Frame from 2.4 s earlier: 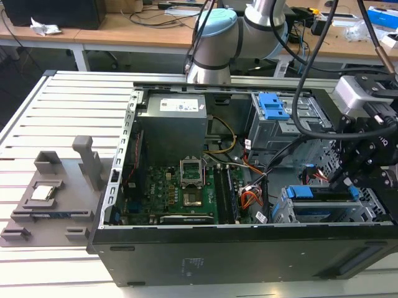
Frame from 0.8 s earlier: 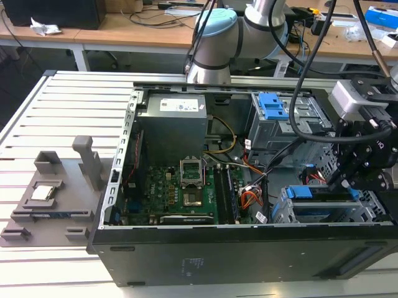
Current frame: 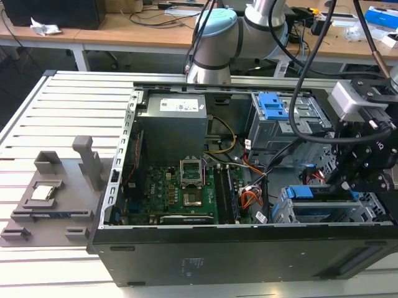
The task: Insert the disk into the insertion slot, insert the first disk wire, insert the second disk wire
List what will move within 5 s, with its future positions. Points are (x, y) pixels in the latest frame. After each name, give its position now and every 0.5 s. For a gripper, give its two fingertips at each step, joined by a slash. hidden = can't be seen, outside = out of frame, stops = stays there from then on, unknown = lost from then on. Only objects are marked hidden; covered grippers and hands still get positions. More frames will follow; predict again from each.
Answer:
gripper: (336, 180)/(340, 188) (340, 174)/(344, 182) (344, 168)/(348, 176) (347, 169)/(347, 170) (347, 169)/(347, 169) (349, 166)/(349, 166) (350, 165)/(350, 165) (350, 164)/(350, 165) (350, 164)/(350, 165) (347, 159)/(353, 170) (337, 157)/(343, 168)

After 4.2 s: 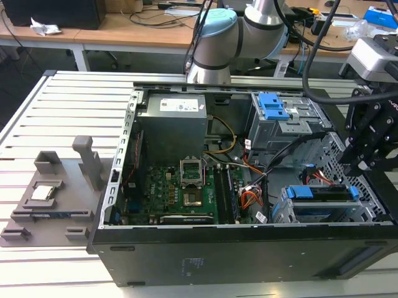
gripper: (349, 162)/(352, 168) (343, 157)/(350, 168) (332, 157)/(338, 168) (320, 158)/(325, 168) (317, 159)/(323, 169) (317, 159)/(322, 170) (314, 158)/(320, 169) (309, 157)/(315, 166) (306, 158)/(313, 167) stops

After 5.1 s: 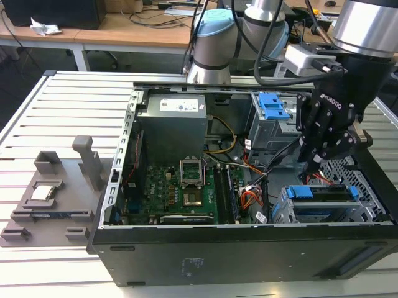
blue SATA data cable connector: (307, 170) (307, 171) (306, 172) (306, 172) (306, 172) (307, 176) (309, 179) (312, 182) (316, 184) (319, 185) (320, 186)
gripper: (306, 160)/(314, 168) (307, 164)/(315, 172) (306, 165)/(314, 172) (309, 168)/(311, 170) (310, 168)/(311, 170) (311, 172)/(313, 174) (313, 177)/(315, 179) (315, 178)/(316, 180) (319, 180)/(320, 182) (322, 181)/(324, 183) (322, 181)/(324, 184)

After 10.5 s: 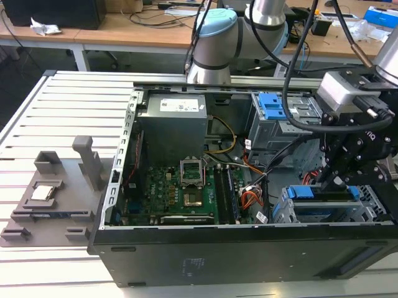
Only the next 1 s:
gripper: (327, 178)/(331, 185) (333, 174)/(334, 175) (336, 169)/(337, 169)

